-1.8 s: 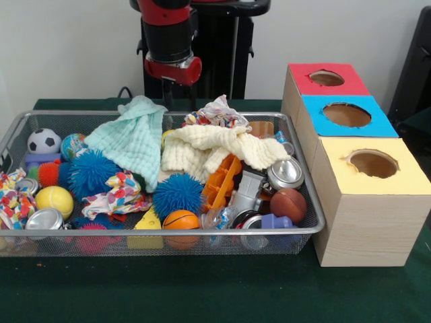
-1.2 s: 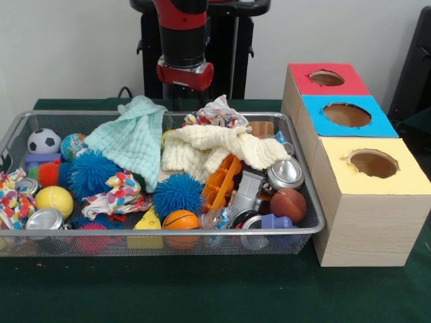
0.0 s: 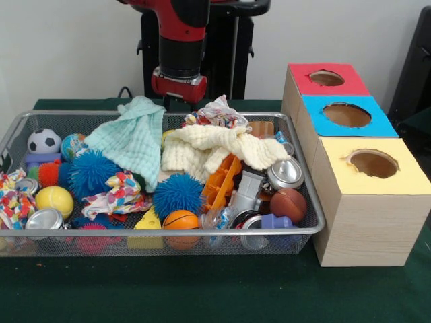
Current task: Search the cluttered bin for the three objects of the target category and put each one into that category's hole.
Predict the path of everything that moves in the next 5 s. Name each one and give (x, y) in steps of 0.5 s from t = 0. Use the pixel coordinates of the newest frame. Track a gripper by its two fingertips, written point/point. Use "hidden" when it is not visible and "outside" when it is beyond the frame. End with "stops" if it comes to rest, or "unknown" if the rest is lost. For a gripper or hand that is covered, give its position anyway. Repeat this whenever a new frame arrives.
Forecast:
mint green cloth: (129, 139) (129, 139) (129, 139) (129, 139) (128, 138) (127, 137) (126, 136) (125, 135) (124, 136) stops
gripper: (185, 130)/(167, 126) (184, 137)/(167, 133) (182, 138)/(164, 134) (181, 135)/(163, 130) (175, 123)/(157, 118) (168, 115)/(150, 110) (161, 112)/(142, 107) (152, 112)/(133, 108) (145, 119)/(125, 114) (140, 125)/(120, 121) (126, 129)/(107, 125)

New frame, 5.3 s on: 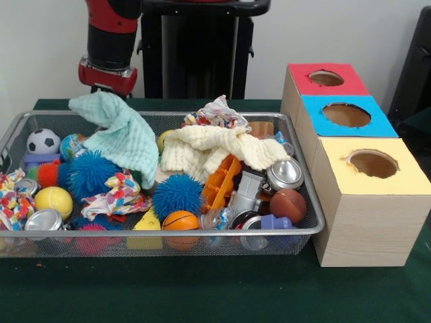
mint green cloth: (119, 136) (117, 136) (117, 137) (114, 136) (111, 145) (112, 145) (111, 145) (111, 146) (111, 145) (111, 142) (110, 138)
colourful polka-dot cloth: (117, 197) (117, 197) (117, 197) (117, 197) (117, 197) (117, 197) (119, 198) (131, 202) (133, 203) (136, 195) (137, 181)
crumpled white patterned cloth: (216, 116) (216, 116) (216, 116) (216, 116) (216, 116) (216, 116) (216, 116) (216, 116) (217, 116) (223, 116) (229, 117)
gripper: (113, 122)/(93, 117) (110, 114)/(90, 110) (109, 113)/(88, 110) (104, 110)/(82, 107) (73, 108)/(47, 104) (66, 124)/(38, 119) (115, 181)/(88, 179) (162, 205)/(138, 203) (153, 208)/(130, 204) (156, 200)/(134, 194) (161, 186)/(140, 178)

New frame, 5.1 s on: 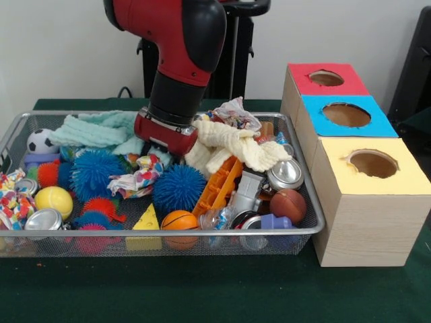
mint green cloth: (110, 137) (108, 133) (101, 123) (97, 119) (98, 121) (97, 123) (98, 125) (99, 125) (100, 126) stops
cream knitted cloth: (228, 148) (227, 149) (224, 149) (218, 150) (218, 150) (218, 150) (218, 150) (218, 150) (220, 150) stops
colourful polka-dot cloth: (137, 178) (135, 168) (138, 137) (114, 114) (88, 117) (85, 130) (94, 141) (101, 151) (118, 160) (133, 167) (153, 175)
green spiky toy with eyes: (134, 168) (133, 164) (135, 156) (133, 149) (116, 145) (113, 150) (115, 160) (120, 167) (129, 164) (134, 158) (138, 157)
blue spiky toy with eyes: (98, 176) (97, 175) (99, 175) (99, 175) (96, 176) (95, 178) (96, 181) (97, 184) (102, 185) (107, 185) (114, 186)
blue spiky ball: (179, 190) (175, 191) (170, 195) (169, 195) (169, 195) (169, 195) (169, 195) (169, 195) (170, 196) (171, 196) (173, 197)
gripper: (161, 186)/(140, 177) (156, 181)/(136, 171) (155, 159)/(136, 146) (133, 143)/(116, 130) (112, 141)/(94, 127) (97, 143)/(78, 131) (111, 159)/(90, 150) (116, 171)/(93, 165) (130, 179)/(107, 174) (146, 178)/(122, 173) (170, 183)/(146, 179)

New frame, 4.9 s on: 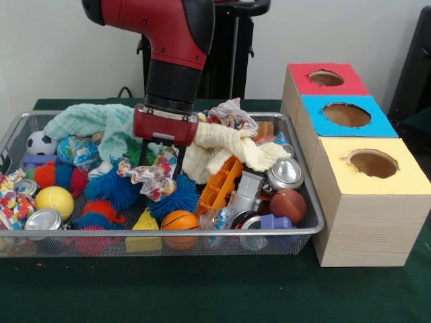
cream knitted cloth: (222, 150) (222, 150) (222, 150) (222, 150) (223, 151) (220, 149) (219, 146) (219, 148) (219, 148) (212, 150) (204, 153)
colourful polka-dot cloth: (151, 174) (164, 177) (159, 167) (155, 163) (158, 162) (159, 162) (159, 162) (160, 163) (160, 163) (148, 166) (134, 171)
blue spiky toy with eyes: (113, 186) (118, 186) (116, 186) (116, 186) (116, 186) (116, 186) (116, 186) (116, 186) (116, 186) (112, 187) (104, 187)
blue spiky ball: (173, 197) (174, 199) (171, 198) (170, 197) (170, 197) (170, 197) (170, 197) (169, 198) (169, 198) (166, 200) (164, 202)
crumpled white patterned cloth: (227, 118) (227, 118) (227, 118) (227, 118) (228, 118) (233, 117) (237, 120) (246, 125) (246, 125) (245, 123) (244, 122)
yellow cheese wedge: (143, 233) (143, 233) (143, 233) (143, 233) (143, 233) (143, 233) (143, 233) (141, 234) (141, 234) (138, 236) (135, 237)
yellow smiley ball: hidden hidden (174, 141) (174, 141) (174, 141) (174, 141) (175, 142) (176, 141) (176, 141) (166, 135) (166, 138)
gripper: (169, 183)/(145, 179) (184, 180)/(161, 176) (183, 156)/(160, 152) (171, 132)/(148, 125) (180, 129)/(158, 123) (202, 133)/(182, 129) (209, 144)/(189, 141) (219, 161)/(199, 160) (219, 165)/(198, 164) (202, 162)/(181, 159) (180, 162)/(159, 158)

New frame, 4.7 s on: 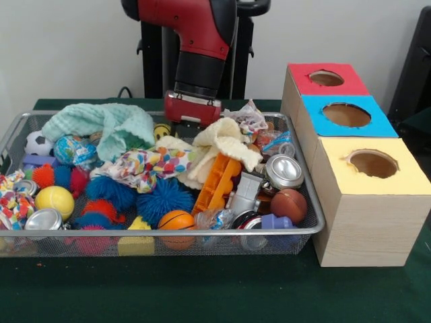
mint green cloth: (100, 127) (99, 127) (99, 127) (99, 127) (99, 127) (100, 127) (100, 127) (97, 127) (92, 126) (89, 124) (86, 123)
cream knitted cloth: (209, 151) (201, 155) (197, 156) (199, 157) (199, 157) (199, 157) (198, 157) (191, 157) (177, 153) (163, 150) (154, 148)
colourful polka-dot cloth: (143, 168) (128, 173) (124, 174) (124, 174) (124, 175) (123, 175) (123, 175) (124, 174) (120, 173) (115, 172) (110, 168)
green spiky toy with eyes: (135, 157) (131, 157) (129, 159) (131, 159) (131, 159) (131, 159) (130, 159) (126, 157) (112, 156) (98, 154) (93, 153)
blue spiky toy with eyes: (111, 187) (100, 186) (96, 186) (96, 186) (96, 186) (96, 186) (96, 186) (95, 186) (90, 186) (86, 186) (84, 186)
yellow smiley ball: (162, 133) (169, 141) (168, 144) (170, 147) (172, 147) (175, 147) (176, 146) (173, 143) hidden hidden hidden
gripper: (193, 161)/(172, 157) (167, 161)/(145, 156) (160, 165)/(138, 160) (170, 173)/(148, 170) (171, 171)/(149, 168) (161, 171)/(158, 170) (161, 170)/(161, 170) (147, 163)/(147, 163) (129, 153)/(129, 153) (103, 145)/(103, 145) (91, 139)/(91, 139)

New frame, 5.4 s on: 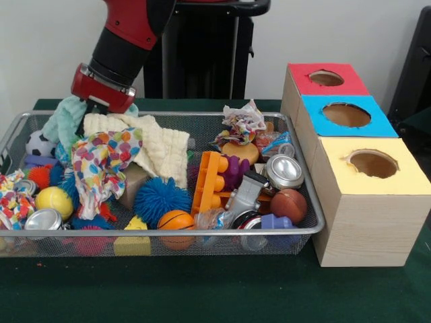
mint green cloth: (84, 121) (83, 121) (85, 122) (86, 124) (89, 125) (93, 125) (100, 124) stops
cream knitted cloth: (144, 145) (139, 142) (144, 144) (148, 145) (155, 146) (164, 146) (175, 147) (172, 143) (178, 142) (190, 144) (194, 145)
colourful polka-dot cloth: (104, 166) (101, 164) (114, 176) (119, 180) stops
green spiky toy with eyes: hidden hidden (96, 155) (98, 158) (110, 161) (122, 159) (140, 153) (141, 153) (145, 154) (154, 155) (156, 156)
gripper: (82, 138)/(82, 138) (77, 137)/(77, 137) (85, 141)/(63, 133) (88, 146)/(66, 137) (99, 156)/(77, 149) (112, 154)/(90, 146) (135, 130)/(112, 120) (136, 107)/(112, 95) (145, 119)/(123, 110) (175, 121)/(153, 113) (189, 123)/(167, 117)

